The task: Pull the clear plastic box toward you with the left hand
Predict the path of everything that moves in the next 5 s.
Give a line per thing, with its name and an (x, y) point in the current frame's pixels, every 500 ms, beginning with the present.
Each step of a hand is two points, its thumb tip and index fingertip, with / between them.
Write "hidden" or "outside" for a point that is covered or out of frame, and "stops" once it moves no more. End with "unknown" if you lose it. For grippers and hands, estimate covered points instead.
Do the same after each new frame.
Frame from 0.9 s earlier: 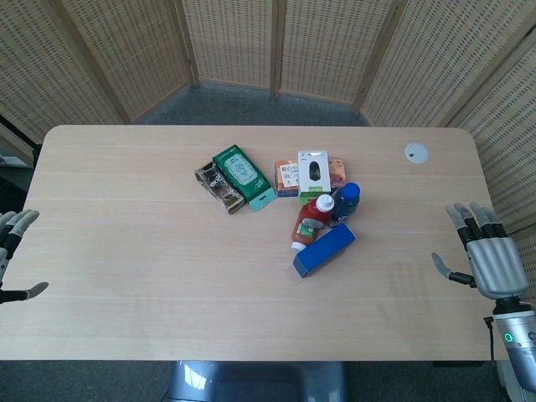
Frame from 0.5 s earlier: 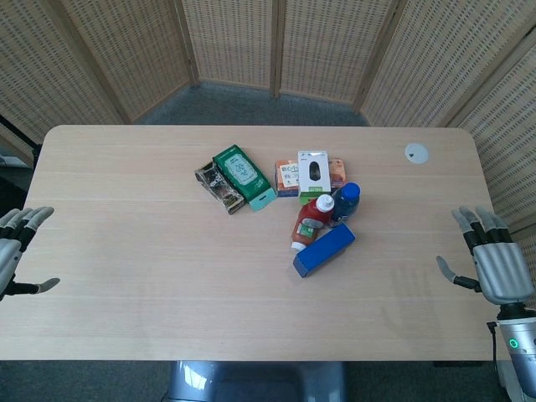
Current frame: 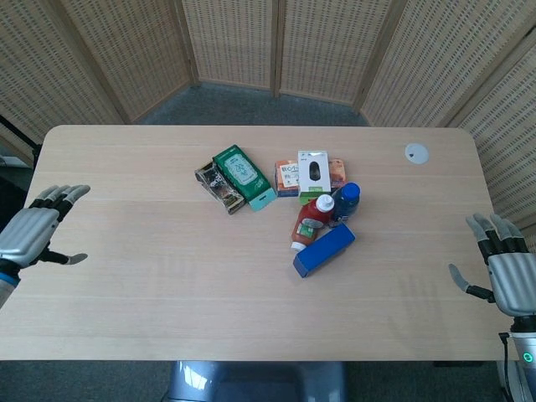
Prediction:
clear plastic box: (220, 188) (220, 188) (220, 188) (220, 188) (221, 186) (229, 196) (215, 218) (215, 218) (215, 218) (209, 225) (204, 229)
left robot hand: (87, 255)/(90, 188) (144, 229)/(156, 172) (189, 233)/(196, 183) (216, 234)/(220, 189) (224, 229)/(227, 187) (226, 244)/(232, 200) (199, 265)/(210, 217) (201, 251)/(219, 203) (209, 242)/(231, 197) (213, 245)/(223, 223) (209, 245)/(217, 224)
right robot hand: (451, 265)/(467, 218) (452, 265)/(471, 218) (464, 268)/(485, 222) (473, 270)/(496, 224) (473, 269)/(497, 224) (466, 266)/(489, 220) (465, 269)/(487, 221) (475, 272)/(499, 225) (487, 276)/(513, 229) stops

